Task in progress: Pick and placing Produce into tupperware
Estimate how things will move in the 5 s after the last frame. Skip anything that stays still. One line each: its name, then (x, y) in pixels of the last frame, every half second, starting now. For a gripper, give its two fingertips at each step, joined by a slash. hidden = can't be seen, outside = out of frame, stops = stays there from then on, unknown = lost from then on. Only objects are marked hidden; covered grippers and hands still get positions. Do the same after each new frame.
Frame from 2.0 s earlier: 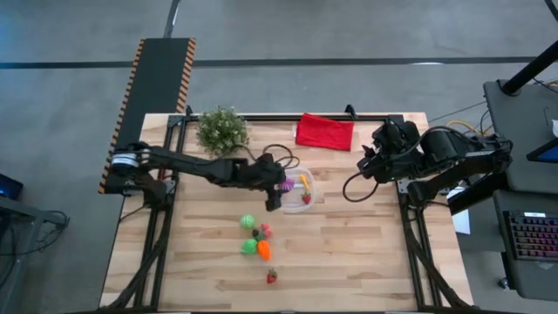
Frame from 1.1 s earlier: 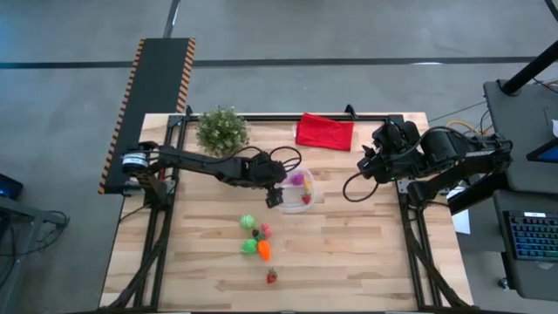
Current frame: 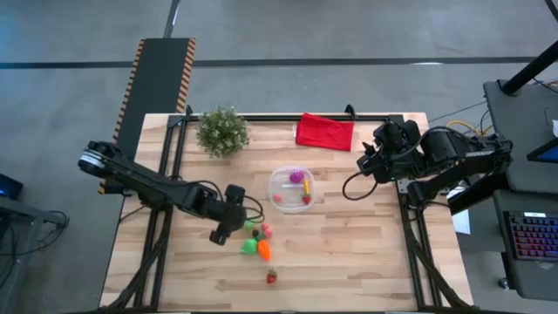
light green toy cabbage: (248, 222) (248, 222) hidden hidden hidden hidden hidden hidden (281, 183) (284, 181) (287, 178)
robot's left gripper: (246, 213)/(241, 229) (250, 217)/(242, 231) (254, 214)/(246, 228) (257, 212)/(249, 226) (256, 211)/(249, 224) (257, 211)/(250, 225) (258, 211)/(252, 223) (270, 199)/(266, 212) (284, 167)/(284, 180) (281, 178)/(282, 190) (288, 169)/(290, 181)

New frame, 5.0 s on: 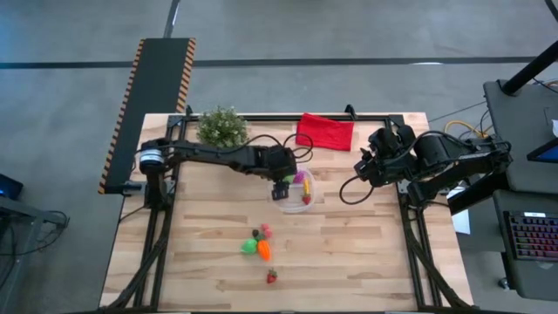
robot's left gripper: (288, 169)/(290, 181) (284, 170)/(287, 183) (277, 171)/(280, 188) (260, 189)/(267, 202) (261, 210)/(267, 219) (265, 218)/(262, 231) (268, 219)/(265, 229) (266, 220)/(264, 228) (269, 224)/(266, 232) stops

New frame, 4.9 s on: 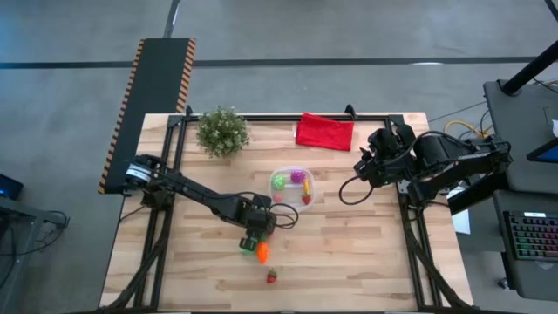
bright green toy fruit: (248, 247) (248, 247) (248, 247) (248, 247) (248, 247) (248, 247) (246, 248) (244, 249) (239, 251) (238, 254) (242, 252)
robot's left gripper: (268, 225)/(267, 229) (282, 209)/(281, 213) (282, 185)/(282, 188) (281, 185)/(281, 193) (272, 198)/(270, 207) (271, 217)/(273, 226) (274, 227)/(275, 237) (271, 232)/(273, 242) (274, 232)/(276, 241) stops

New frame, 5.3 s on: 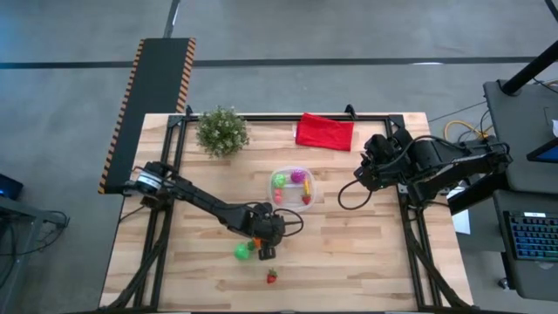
robot's left gripper: (278, 232)/(279, 239) (286, 222)/(286, 227) (286, 184)/(287, 188) (286, 175)/(288, 184) (268, 193)/(271, 204) (257, 222)/(261, 233) (258, 231)/(265, 241) (263, 234)/(271, 241) (259, 234)/(271, 241) (259, 243)/(271, 248) (259, 244)/(271, 249)

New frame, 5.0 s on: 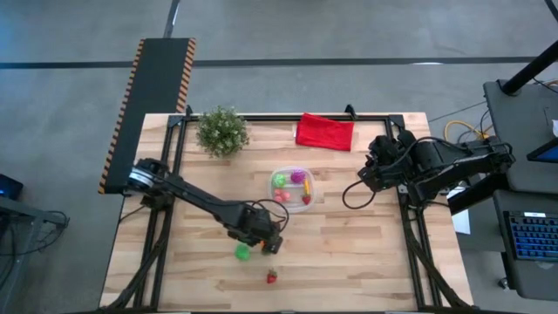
orange toy carrot: (264, 242) (265, 238) (267, 235) (269, 228) (276, 211) (283, 193) (292, 190) (296, 195) stops
robot's left gripper: (259, 244)/(271, 249) (264, 241)/(276, 245) (265, 238)/(277, 243) (269, 232)/(276, 235) (271, 228)/(278, 232) (283, 197)/(290, 199) (285, 183)/(292, 185) (281, 189)/(291, 194) (253, 210)/(264, 217) (253, 224)/(263, 232) (250, 229)/(260, 236)

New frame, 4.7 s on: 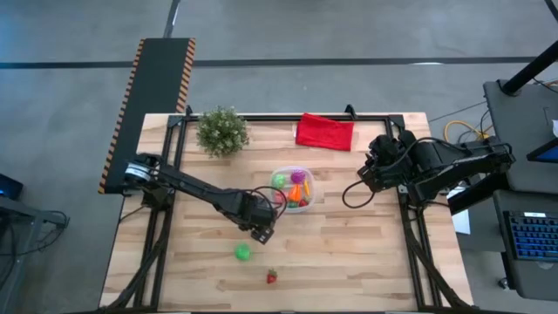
robot's left gripper: (251, 225)/(261, 232) (252, 229)/(260, 236) (254, 231)/(258, 234) (254, 233)/(258, 237) (255, 234)/(260, 237) (258, 235)/(261, 237) (268, 227)/(272, 230) (280, 189)/(283, 192) (283, 182)/(287, 185) (277, 188)/(282, 195) (244, 230)/(241, 241)

